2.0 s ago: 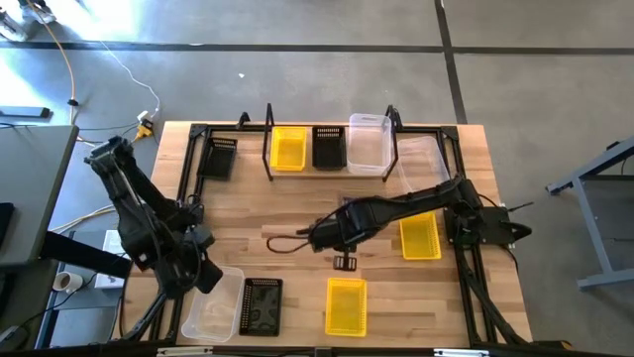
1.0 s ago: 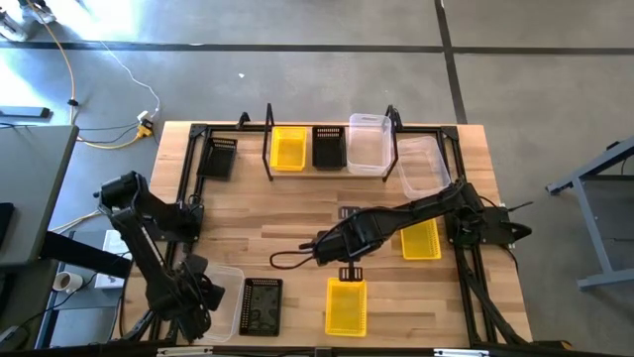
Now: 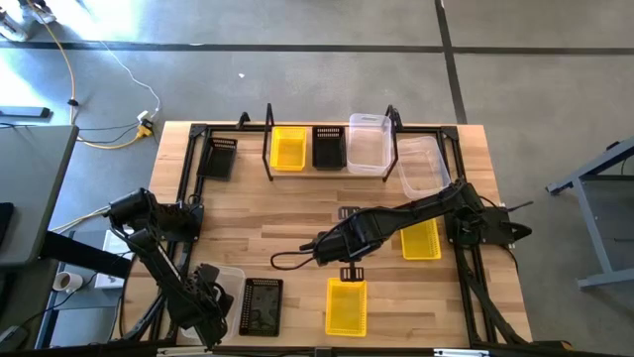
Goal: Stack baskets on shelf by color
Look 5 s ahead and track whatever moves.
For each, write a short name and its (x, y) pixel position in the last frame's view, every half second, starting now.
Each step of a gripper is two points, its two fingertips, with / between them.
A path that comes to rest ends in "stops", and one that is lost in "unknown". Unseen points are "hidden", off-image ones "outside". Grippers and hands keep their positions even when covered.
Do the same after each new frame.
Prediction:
clear plastic container: (214, 303) (213, 302) (222, 288) (239, 254) (257, 227) (270, 209) (274, 206) (278, 204) (279, 203) (281, 203) (287, 204)
robot's left gripper: (197, 290)/(203, 293) (200, 290)/(201, 290) (198, 273)/(198, 273) (224, 236)/(224, 236) (240, 215)/(240, 215) (252, 201)/(252, 201) (256, 200)/(256, 200) (258, 200)/(258, 200) (260, 201)/(260, 201) stops
robot's right gripper: (345, 249)/(345, 243) (346, 253)/(346, 247) (347, 255)/(347, 249) (336, 259)/(335, 253) (304, 256)/(302, 250) (289, 257)/(286, 251) (289, 249)/(285, 241) (284, 250)/(280, 238) (288, 240)/(285, 229) (291, 235)/(290, 233) (291, 234)/(290, 234)

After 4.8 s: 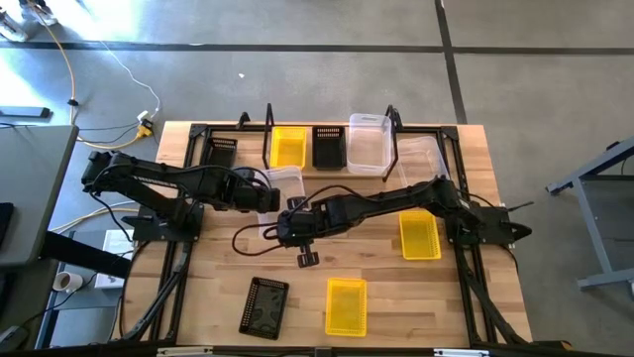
clear plastic container: (282, 202) (294, 206) (305, 209) (321, 187) (350, 150) (371, 119) (371, 119) (371, 124) (371, 128) stops
robot's left gripper: (260, 203)/(260, 203) (255, 204)/(264, 205) (253, 194)/(264, 198) (253, 189)/(263, 194) (254, 188)/(263, 194) stops
robot's right gripper: (289, 234)/(289, 234) (293, 236)/(293, 236) (310, 240)/(310, 240) (323, 222)/(323, 222) (349, 185)/(349, 185) (364, 158)/(364, 158) (365, 157)/(365, 157) (368, 157)/(368, 157) (371, 157)/(371, 157) (371, 160)/(371, 160) (370, 163)/(370, 163)

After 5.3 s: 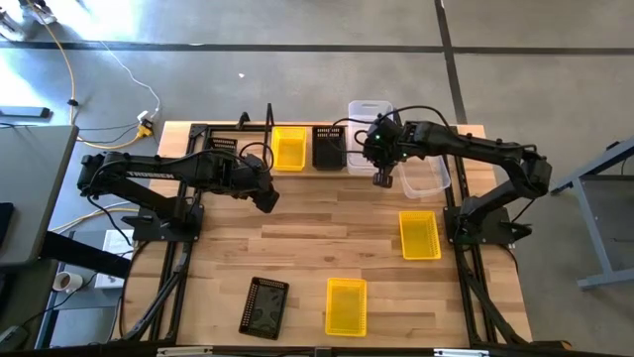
robot's left gripper: (257, 185)/(267, 192) (257, 185)/(267, 192) (257, 185)/(267, 192) (257, 185)/(267, 191) (258, 186)/(266, 194) (260, 205)/(264, 216) (254, 232)/(256, 245) (245, 251)/(245, 264) stops
robot's right gripper: (372, 162)/(372, 162) (371, 162)/(371, 162) (370, 163)/(371, 158) (372, 159)/(373, 153) (380, 183)/(381, 177) (382, 212)/(384, 206) (391, 243)/(394, 238) (406, 262)/(408, 255) (420, 255)/(423, 249) (432, 243)/(438, 240) (435, 244)/(441, 243)

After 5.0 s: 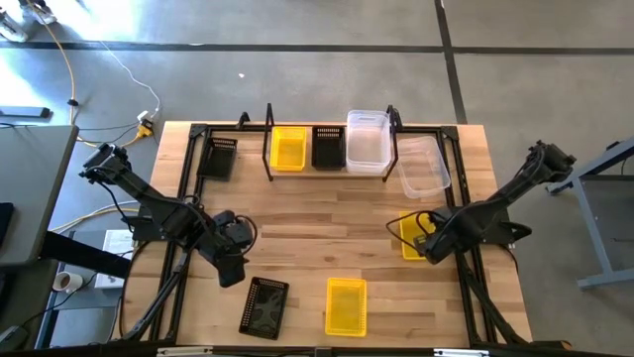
yellow plastic basket: (420, 235) (420, 235) (420, 235) (408, 231) (379, 222) (344, 212) (311, 202) (301, 186) (291, 181) (287, 180) (285, 180)
robot's left gripper: (246, 248)/(248, 261) (247, 247)/(249, 259) (247, 247)/(249, 260) (249, 244)/(250, 257) (256, 240)/(258, 253) (282, 244)/(281, 259) (287, 230)/(286, 245) (291, 208)/(292, 222) (290, 197)/(292, 211) (290, 190)/(293, 203) (292, 199)/(292, 201)
robot's right gripper: (435, 244)/(441, 243) (432, 240)/(438, 240) (432, 245)/(439, 245) (425, 245)/(426, 245) (399, 232)/(399, 232) (359, 219)/(359, 219) (332, 207)/(332, 207) (319, 188)/(319, 188) (312, 182)/(312, 182) (306, 184)/(306, 184) (304, 187)/(304, 187)

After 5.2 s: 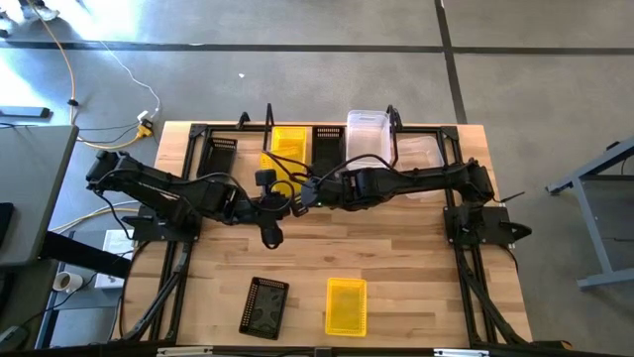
yellow plastic basket: (284, 180) (288, 175) (289, 159) (288, 148) (288, 142) (286, 140) (286, 143) (287, 144) (286, 144) (284, 150) (284, 150)
robot's left gripper: (292, 202)/(292, 202) (287, 199)/(287, 199) (286, 182)/(286, 182) (289, 165)/(289, 165) (288, 163)/(288, 163) (285, 158)/(285, 158) (286, 162)/(286, 162) (286, 162)/(286, 162) (285, 161)/(285, 161) (285, 159)/(285, 164) (287, 153)/(288, 161)
robot's right gripper: (304, 188)/(304, 187) (311, 183)/(319, 178) (331, 159)/(339, 152) (349, 134)/(357, 126) (357, 124)/(364, 117) (359, 118)/(367, 111) stops

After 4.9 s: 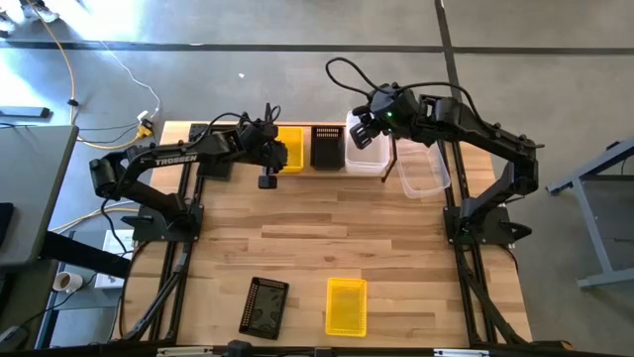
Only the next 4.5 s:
robot's left gripper: (286, 156)/(286, 164) (286, 151)/(286, 159) (265, 139)/(268, 147) (223, 116)/(230, 120) (227, 129)/(235, 131) (230, 137)/(237, 138) (230, 139)/(238, 139) (230, 143)/(237, 144) (229, 144)/(236, 145) (228, 147)/(235, 149)
robot's right gripper: (360, 116)/(368, 110) (359, 116)/(368, 111) (359, 117)/(367, 111) (356, 122)/(364, 116) (357, 126)/(364, 119) (358, 128)/(365, 122) stops

